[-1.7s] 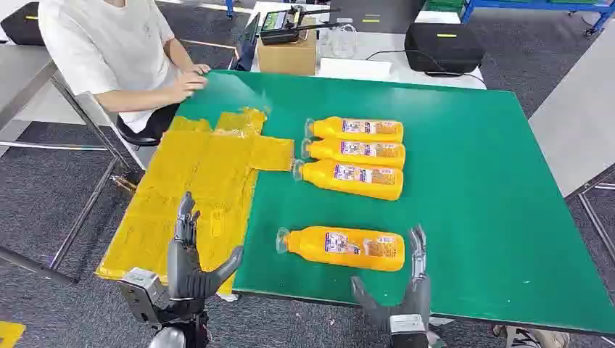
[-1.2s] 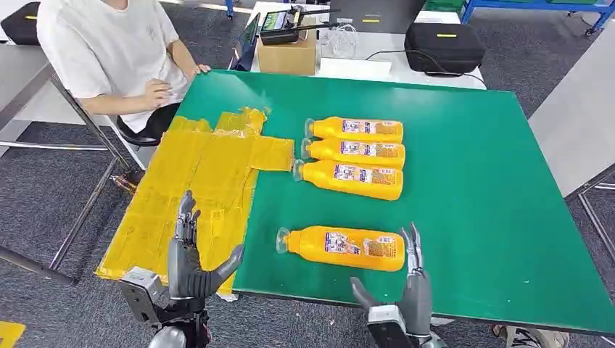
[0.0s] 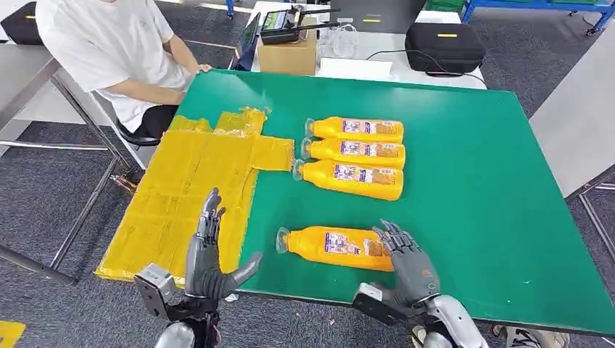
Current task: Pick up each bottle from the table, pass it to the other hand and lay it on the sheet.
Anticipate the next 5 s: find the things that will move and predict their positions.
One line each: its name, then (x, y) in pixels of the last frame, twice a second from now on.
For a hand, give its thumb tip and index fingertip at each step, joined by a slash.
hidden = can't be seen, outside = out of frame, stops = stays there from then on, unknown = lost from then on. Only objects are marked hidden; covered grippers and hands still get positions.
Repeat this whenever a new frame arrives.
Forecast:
orange detergent bottle: (344, 248) (342, 242) (341, 236) (339, 231) (332, 231) (307, 230) (300, 200) (274, 206) (246, 222) (221, 245) (236, 240)
left robot hand: (259, 254)/(216, 189) (263, 253)/(220, 189) (266, 252)/(223, 188) (268, 251)/(225, 187) (265, 250)/(222, 188) (267, 258)/(228, 195) (280, 290)/(254, 210) (284, 302)/(262, 220) (269, 283)/(243, 207) (258, 264)/(234, 185) (247, 259)/(225, 185)
right robot hand: (370, 285)/(374, 228) (363, 272)/(361, 223) (357, 260)/(349, 219) (351, 249)/(339, 215) (344, 248)/(333, 216) (321, 252)/(317, 215) (304, 235)/(322, 187) (285, 241)/(298, 192) (266, 256)/(274, 205) (247, 280)/(251, 224) (249, 279)/(258, 214)

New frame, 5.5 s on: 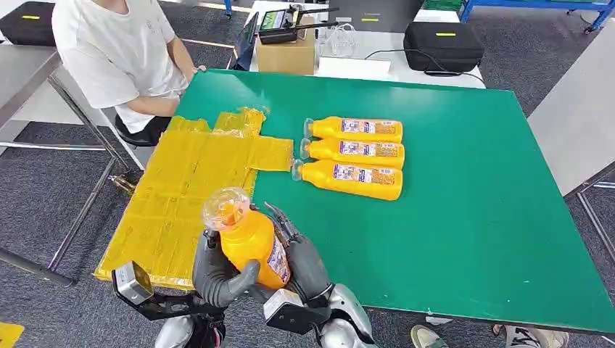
orange detergent bottle: (250, 241) (231, 232) (211, 223) (206, 220) (221, 228) (228, 234) (229, 233) (226, 221) (209, 176) (196, 139) (195, 139)
orange detergent bottle: (351, 179) (351, 179) (351, 179) (351, 179) (351, 179) (358, 196) (371, 235) (373, 246) stops
left robot hand: (256, 262)/(234, 200) (242, 248)/(213, 196) (229, 233)/(192, 191) (230, 230)/(202, 194) (251, 245)/(257, 209) (261, 260)/(277, 219) (256, 254)/(265, 194) (235, 215)/(207, 158) (178, 206)/(122, 155) (134, 200)/(57, 151) (145, 200)/(71, 147)
right robot hand: (255, 286)/(266, 207) (277, 277)/(282, 203) (299, 267)/(298, 200) (312, 263)/(305, 198) (310, 266)/(297, 198) (309, 265)/(296, 197) (308, 263)/(300, 196) (306, 271)/(313, 202) (350, 278)/(355, 217) (387, 282)/(392, 227) (392, 270)/(405, 218)
human hand on the left: outside outside outside outside (309, 126)/(327, 139) (332, 166)/(350, 183) (338, 195)/(354, 211) (300, 153)/(315, 168) (234, 135)/(244, 149) (185, 110)/(190, 122) (200, 65)/(207, 75)

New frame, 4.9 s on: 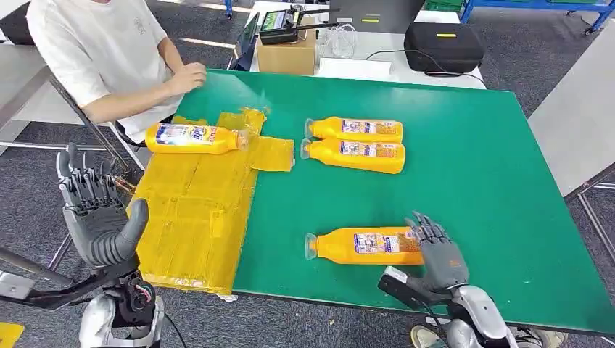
orange detergent bottle: (372, 246) (368, 242) (360, 238) (352, 234) (344, 222) (334, 197) (291, 197) (239, 222) (222, 231) (226, 242) (236, 239)
orange detergent bottle: (356, 156) (356, 156) (355, 156) (354, 156) (354, 157) (355, 156) (356, 156) (356, 156) (356, 156) (353, 193) (348, 247)
left robot hand: (142, 201)/(67, 148) (155, 197)/(86, 141) (164, 197)/(97, 140) (173, 198)/(108, 139) (197, 216)/(141, 152) (241, 260)/(208, 185) (264, 281)/(244, 199) (254, 265)/(227, 186) (258, 272)/(232, 184) (265, 270)/(243, 196) (267, 263)/(242, 211)
right robot hand: (392, 272)/(406, 219) (392, 260)/(402, 211) (387, 257)/(392, 214) (382, 255)/(382, 216) (371, 249)/(374, 211) (350, 238)/(369, 197) (312, 245)/(332, 195) (274, 265)/(288, 209) (261, 277)/(270, 217) (257, 287)/(262, 222) (266, 285)/(272, 215)
human hand on the left: (199, 65)/(207, 75) (205, 64)/(210, 74) (205, 66)/(211, 76) (205, 68)/(212, 77) (206, 68)/(213, 77) (206, 67)/(213, 75) (208, 62)/(215, 73) (215, 63)/(222, 72) (274, 103)/(291, 115) (338, 164)/(353, 183) (301, 157)/(311, 180)
human hand on the right: (189, 77)/(203, 74) outside outside outside outside outside outside (151, 121)/(144, 135) (157, 122)/(149, 135) stops

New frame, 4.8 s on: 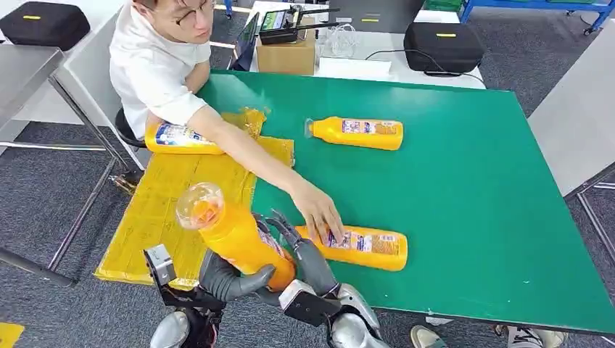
orange detergent bottle: (240, 241) (229, 236) (209, 227) (192, 215) (211, 214) (204, 204) (197, 194) (191, 177) (188, 162) stops
left robot hand: (272, 267)/(246, 211) (260, 257)/(235, 211) (218, 248)/(200, 206) (199, 233)/(195, 193) (206, 236)/(212, 185) (186, 217)/(169, 167) (165, 199)/(126, 149) (166, 200)/(114, 146) (195, 227)/(145, 162) (200, 240)/(149, 169) (200, 244)/(149, 167)
right robot hand: (258, 290)/(263, 217) (279, 278)/(285, 211) (325, 262)/(320, 195) (323, 259)/(313, 192) (320, 253)/(310, 188) (326, 252)/(331, 188) (333, 250)/(352, 187) (346, 261)/(367, 200) (366, 287)/(375, 230) (373, 292)/(378, 237) (370, 280)/(374, 226)
human hand on the left: (332, 213)/(343, 240) (256, 72)/(263, 90) (158, 66)/(165, 80) (131, 88)/(138, 98) (137, 108)/(147, 120) (142, 131)/(149, 143) (148, 154)/(152, 166) (150, 158)/(152, 169) (144, 142)/(148, 151) (168, 118)/(175, 127) (187, 100)/(195, 110)

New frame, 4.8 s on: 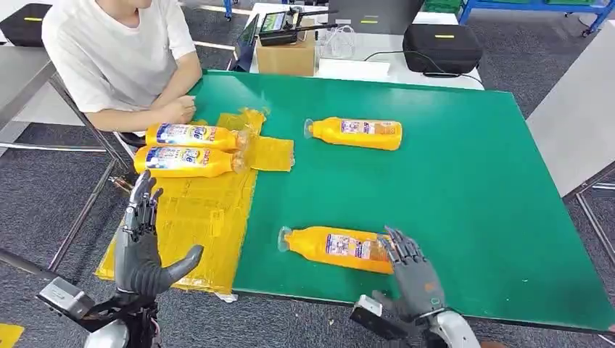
orange detergent bottle: (344, 249) (341, 238) (337, 225) (333, 213) (329, 202) (331, 185) (328, 177) (305, 207) (288, 223) (279, 228) (274, 220)
orange detergent bottle: (357, 133) (357, 133) (357, 133) (357, 133) (357, 133) (357, 133) (357, 133) (357, 133) (356, 146) (354, 168) (354, 229)
left robot hand: (200, 247)/(148, 171) (201, 240)/(151, 160) (201, 234)/(152, 155) (192, 225)/(142, 151) (185, 217)/(134, 148) (192, 214)/(140, 148) (233, 231)/(199, 160) (269, 259)/(246, 193) (285, 264)/(266, 202) (293, 259)/(281, 192) (294, 240)/(292, 184)
right robot hand: (375, 293)/(379, 237) (362, 261)/(366, 210) (355, 244)/(360, 198) (350, 241)/(354, 197) (347, 237)/(350, 196) (344, 226)/(355, 183) (332, 225)/(357, 177) (315, 252)/(335, 202) (302, 268)/(317, 215) (294, 273)/(307, 220) (292, 269)/(304, 211)
human hand on the left: (187, 100)/(195, 110) (187, 100)/(195, 110) (187, 100)/(195, 110) (187, 101)/(194, 111) (186, 102)/(194, 111) (186, 101)/(194, 110) (188, 99)/(195, 108) (224, 89)/(235, 98) (278, 103)/(292, 115) (329, 136)/(344, 154) (328, 187)/(341, 209)

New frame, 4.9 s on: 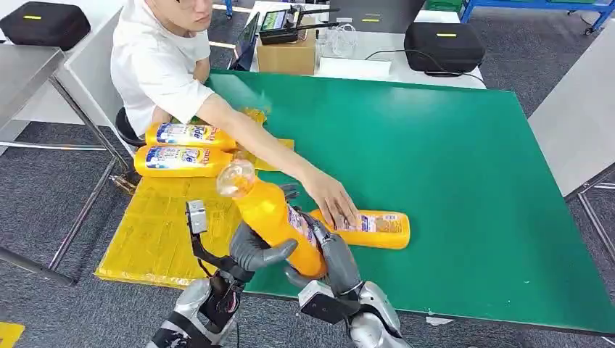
orange detergent bottle: (275, 222) (270, 209) (265, 197) (254, 184) (241, 194) (209, 196) (214, 201) (215, 202) (215, 202) (193, 192) (174, 184)
orange detergent bottle: (354, 228) (353, 234) stops
left robot hand: (295, 243)/(296, 186) (292, 229)/(276, 180) (288, 214)/(256, 174) (273, 206)/(246, 165) (252, 212)/(254, 171) (233, 207)/(231, 172) (247, 208)/(251, 157) (226, 197)/(200, 145) (196, 185)/(132, 135) (208, 190)/(150, 139) (219, 195)/(166, 142)
right robot hand: (287, 270)/(300, 212) (311, 265)/(323, 208) (335, 261)/(345, 203) (353, 267)/(364, 209) (354, 271)/(364, 211) (356, 268)/(363, 207) (360, 266)/(369, 205) (348, 270)/(368, 212) (332, 276)/(366, 220) (348, 267)/(375, 214) (360, 259)/(382, 209)
human hand on the left: (346, 200)/(359, 222) (259, 136)/(268, 154) (171, 72)/(177, 87) (159, 103)/(168, 115) (160, 110)/(169, 119) (160, 111)/(169, 120) (160, 111)/(169, 120) (176, 137)/(183, 148) (196, 170)/(201, 183) (172, 166)/(175, 184) (153, 156)/(155, 175)

